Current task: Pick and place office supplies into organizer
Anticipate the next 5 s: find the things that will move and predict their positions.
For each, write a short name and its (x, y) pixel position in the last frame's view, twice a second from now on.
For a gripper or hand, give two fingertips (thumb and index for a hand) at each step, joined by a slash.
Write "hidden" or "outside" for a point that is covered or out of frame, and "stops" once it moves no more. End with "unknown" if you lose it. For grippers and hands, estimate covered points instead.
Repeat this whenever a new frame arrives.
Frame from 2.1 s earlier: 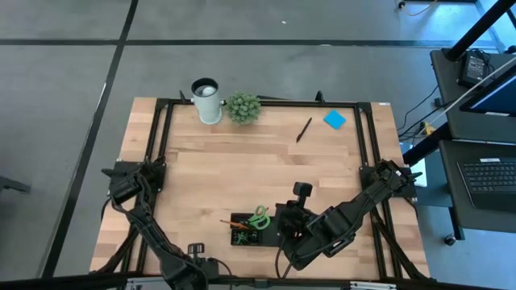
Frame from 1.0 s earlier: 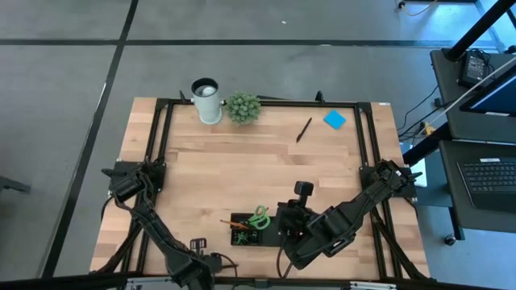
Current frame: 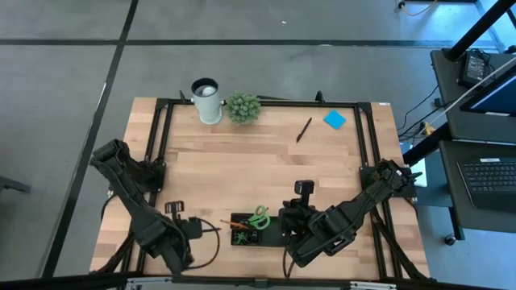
robot's left gripper: (185, 233)/(185, 234) (208, 204)/(208, 205) (232, 171)/(231, 171) (244, 179)/(243, 179) (246, 196)/(245, 196) (247, 204)/(246, 203) (247, 207)/(246, 206) (248, 206)/(246, 205) (247, 210)/(244, 208) (247, 211)/(242, 208) (243, 208)/(238, 211)

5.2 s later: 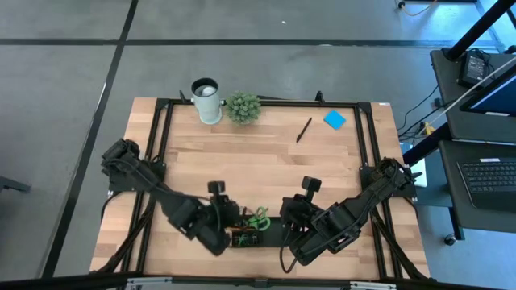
robot's left gripper: (236, 202)/(236, 210) (237, 199)/(240, 203) (249, 204)/(251, 209) (236, 182)/(238, 187) (229, 163)/(231, 168) (258, 147)/(259, 152) (258, 110)/(259, 115) (248, 91)/(250, 95) (217, 96)/(220, 99) (206, 114)/(208, 117) (207, 111)/(210, 114)
robot's right gripper: (284, 199)/(285, 198) (282, 199)/(283, 199) (284, 198)/(284, 197) (293, 183)/(293, 182) (291, 154)/(292, 153) (294, 116)/(294, 116) (290, 83)/(290, 83) (286, 80)/(286, 80) (278, 97)/(278, 96) (286, 105)/(286, 105) (306, 103)/(307, 102)

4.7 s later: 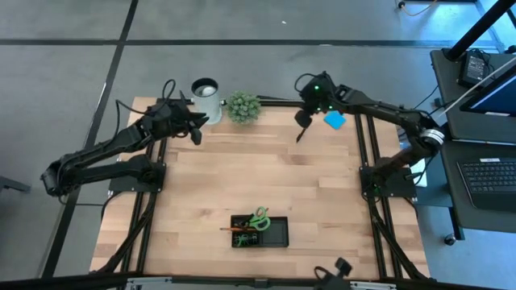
human hand on the right: outside outside outside (355, 280)/(361, 264) (354, 280)/(362, 265) (350, 281)/(359, 267) (349, 281)/(357, 267) (344, 282)/(353, 270) (339, 282)/(348, 272) (337, 281)/(346, 267) (337, 280)/(345, 263)
robot's left gripper: (206, 115)/(209, 118) (207, 111)/(210, 114) (206, 109)/(208, 112) (206, 110)/(209, 113) (210, 114)/(213, 117) (209, 111)/(211, 114) (199, 106)/(202, 109) stops
robot's right gripper: (298, 106)/(298, 106) (305, 104)/(308, 100) (300, 92)/(305, 85) (310, 103)/(310, 96) (309, 100)/(309, 93) (304, 92)/(306, 85) (304, 98)/(305, 89) (307, 108)/(307, 97) (310, 124)/(308, 114) (310, 128)/(308, 119) (310, 129)/(309, 120)

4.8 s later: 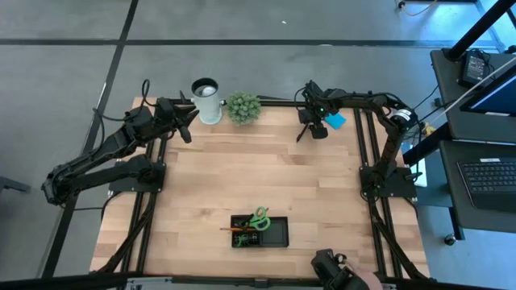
black pen: (304, 130) (304, 130) (305, 130) (303, 130) (298, 127) (292, 132) (287, 140) (280, 150) (269, 159) (261, 163) (257, 164)
human hand on the right: (337, 280)/(345, 263) (337, 280)/(345, 264) (336, 281)/(345, 265) (335, 283)/(344, 271) (329, 288)/(339, 284) outside outside outside outside outside outside
robot's left gripper: (196, 107)/(199, 110) (196, 107)/(199, 110) (196, 107)/(199, 110) (196, 107)/(199, 110) (203, 114)/(205, 117) (218, 132)/(220, 135) (228, 138)/(229, 142) (228, 138)/(229, 142) (236, 146)/(237, 150) (240, 152)/(241, 159) (247, 153)/(247, 161)
robot's right gripper: (310, 129)/(309, 120) (310, 129)/(309, 120) (311, 130)/(310, 122) (311, 131)/(310, 126) (306, 135)/(306, 134) (300, 142)/(300, 140) (296, 149)/(296, 148) (290, 156)/(290, 154) (278, 162)/(278, 161) (270, 166)/(270, 165) (266, 167)/(266, 166)

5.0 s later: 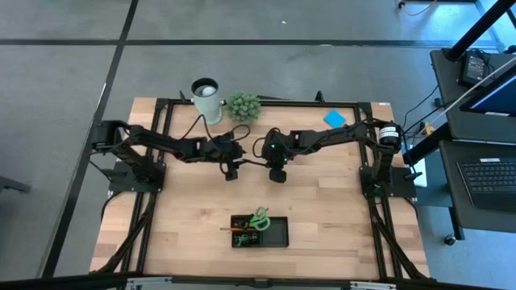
black pen: (257, 164) (257, 164) (257, 164) (256, 164) (244, 168) (237, 188) (231, 209) (232, 220) (238, 219) stops
robot's left gripper: (247, 153)/(247, 161) (249, 156)/(249, 163) (249, 162)/(249, 164) (248, 162)/(248, 163) (236, 164)/(236, 166) (226, 179)/(225, 181) (218, 202)/(218, 204) (220, 212)/(220, 214) (226, 209)/(225, 212) (229, 210)/(228, 213) (233, 209)/(231, 213)
robot's right gripper: (266, 167)/(266, 166) (266, 168)/(266, 167) (266, 168)/(266, 167) (267, 171)/(267, 165) (275, 156)/(275, 144) (276, 152)/(278, 141) (276, 154)/(277, 143) stops

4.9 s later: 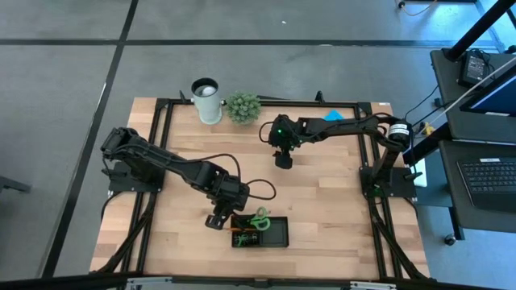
blue sticky note pad: (335, 119) (335, 119) (335, 119) (335, 119) (335, 119) (335, 119) (328, 120) (303, 133) (285, 150) (273, 159) (272, 158)
robot's left gripper: (232, 210)/(231, 213) (230, 206)/(228, 212) (238, 184)/(237, 189) (239, 145)/(239, 149) (237, 132)/(238, 135) (237, 131)/(238, 134) (237, 131)/(238, 134) (237, 131)/(238, 134) (237, 133)/(238, 136) (242, 145)/(243, 148) (253, 144)/(254, 147)
robot's right gripper: (273, 156)/(274, 146) (273, 156)/(275, 146) (287, 134)/(292, 126) (308, 110)/(317, 105) (326, 107)/(337, 105) (325, 118)/(335, 116) (317, 122)/(327, 120) (294, 136)/(303, 132) (273, 158)/(281, 152) (263, 165)/(270, 158) (262, 161)/(268, 153)

